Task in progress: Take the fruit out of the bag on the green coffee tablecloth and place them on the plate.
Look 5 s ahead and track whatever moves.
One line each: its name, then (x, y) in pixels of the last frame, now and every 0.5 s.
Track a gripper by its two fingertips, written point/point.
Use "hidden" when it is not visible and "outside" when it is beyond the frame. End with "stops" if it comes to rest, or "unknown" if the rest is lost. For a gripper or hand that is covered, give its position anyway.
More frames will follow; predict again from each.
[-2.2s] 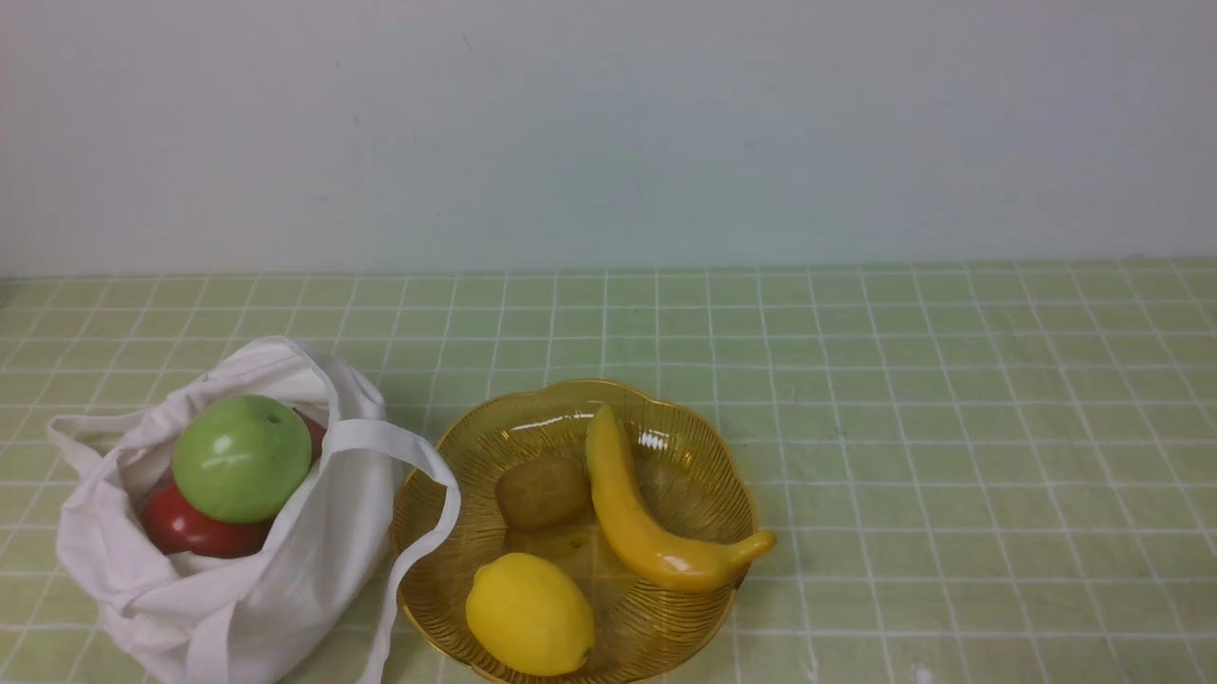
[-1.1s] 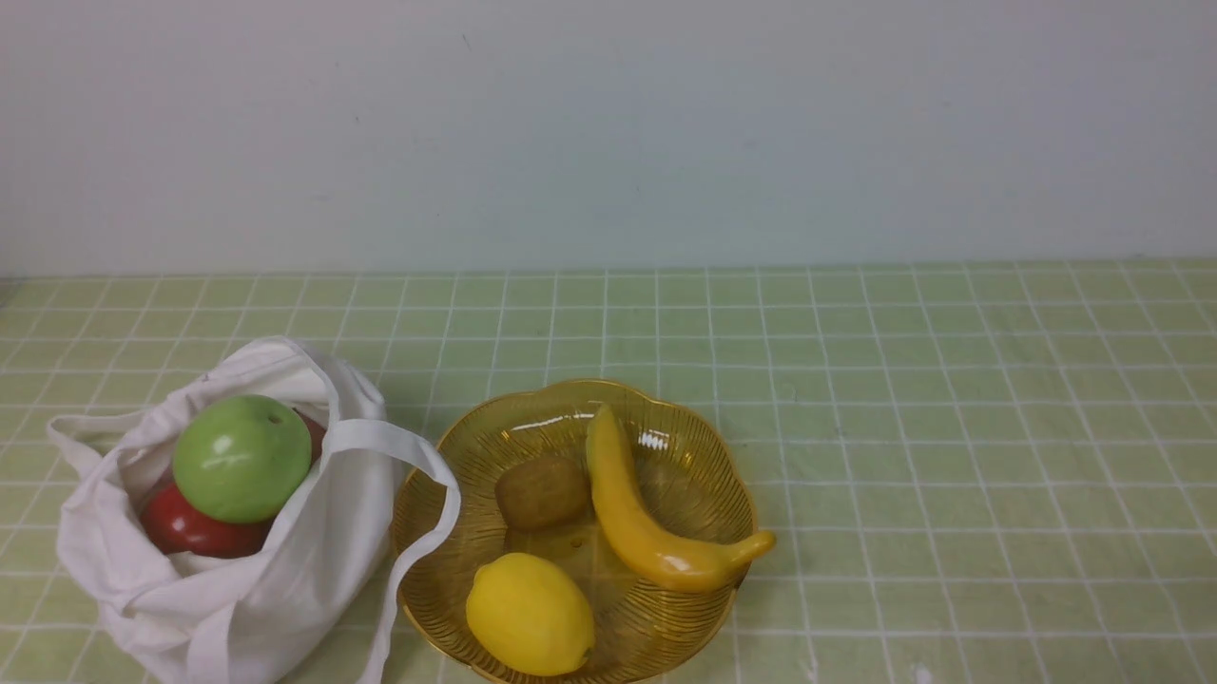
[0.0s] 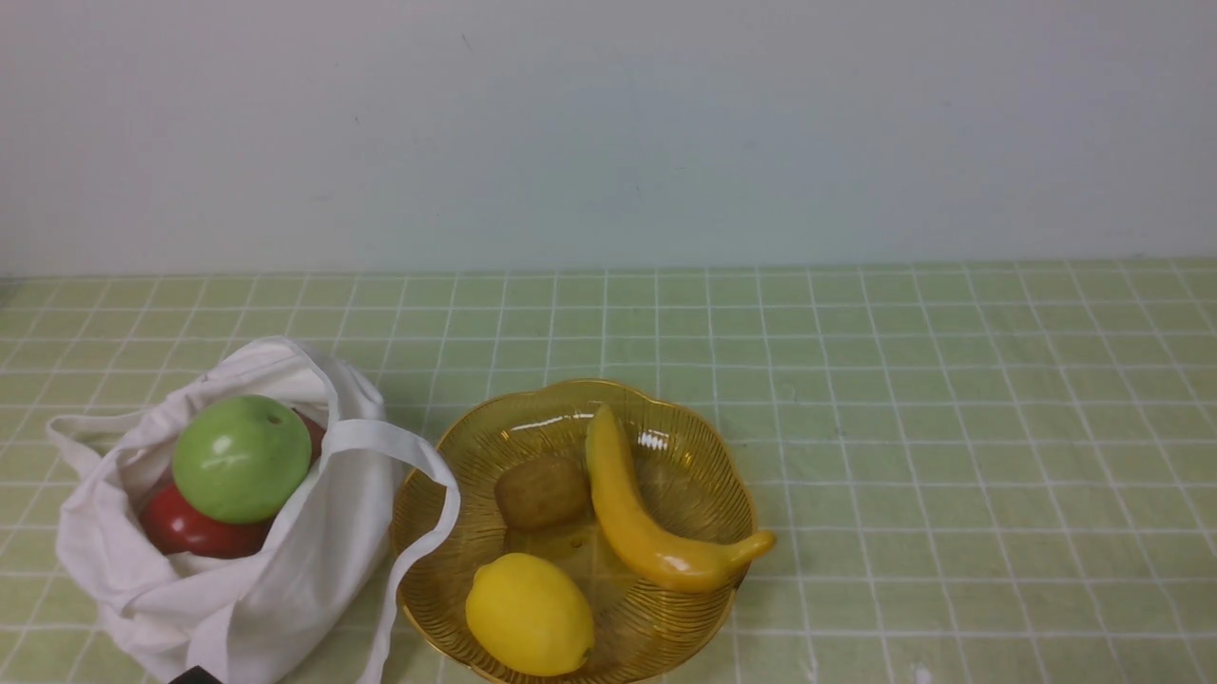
green apple: (241, 458) (241, 458) (241, 458) (241, 458) (246, 462) (243, 468) (234, 460) (181, 366) (338, 388) (545, 479) (556, 498)
brown kiwi: (544, 490) (544, 490) (544, 490) (544, 490) (544, 490) (544, 490) (544, 490) (544, 490) (544, 490) (544, 490) (517, 465)
robot's left gripper: outside (238, 658)/(238, 658) (154, 476)/(197, 473) (172, 401)/(290, 391) (186, 414)/(298, 417) (201, 441)/(299, 449) (199, 437)/(295, 446) (139, 356)/(248, 364) (278, 304)/(386, 319) (532, 447)/(618, 481) (538, 428)/(632, 466)

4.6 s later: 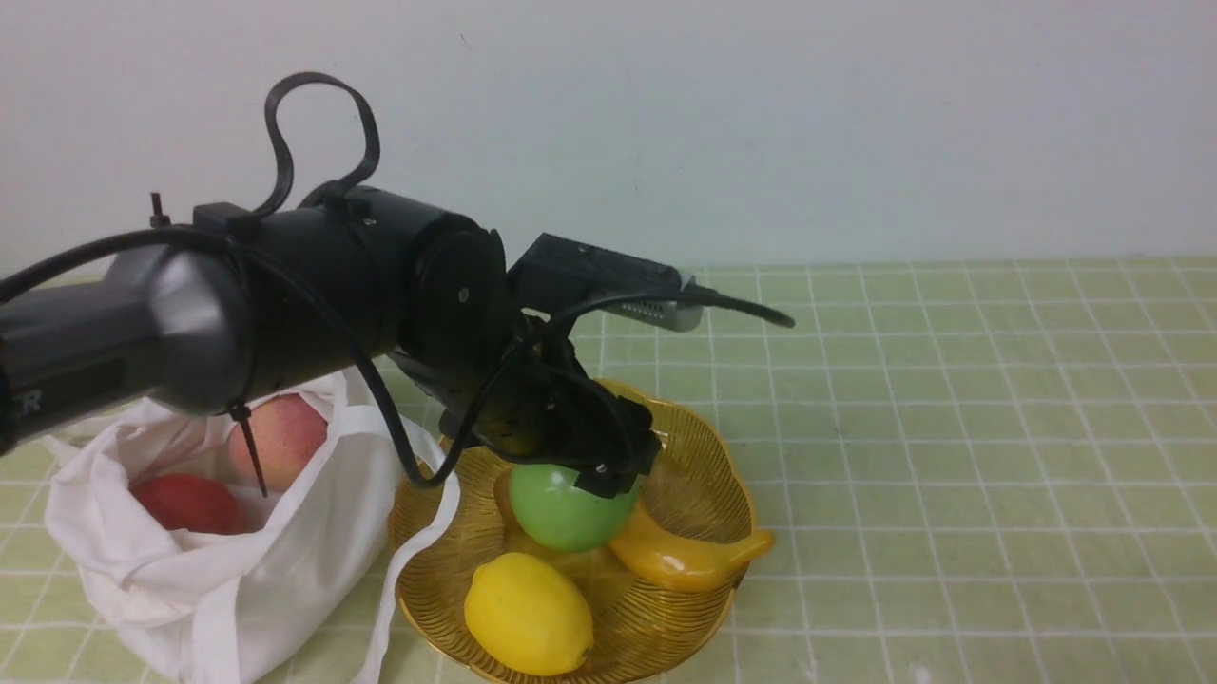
green apple: (572, 492) (552, 500) stops
brown kiwi: (544, 490) (511, 459) (502, 451) stops
robot's left gripper: (540, 446)/(626, 478) (533, 422)/(627, 462) (500, 298)/(593, 334) (231, 337)/(232, 337) (169, 584)/(169, 584) (206, 614)/(206, 614) (205, 617)/(205, 617) (145, 613)/(145, 613) outside outside outside

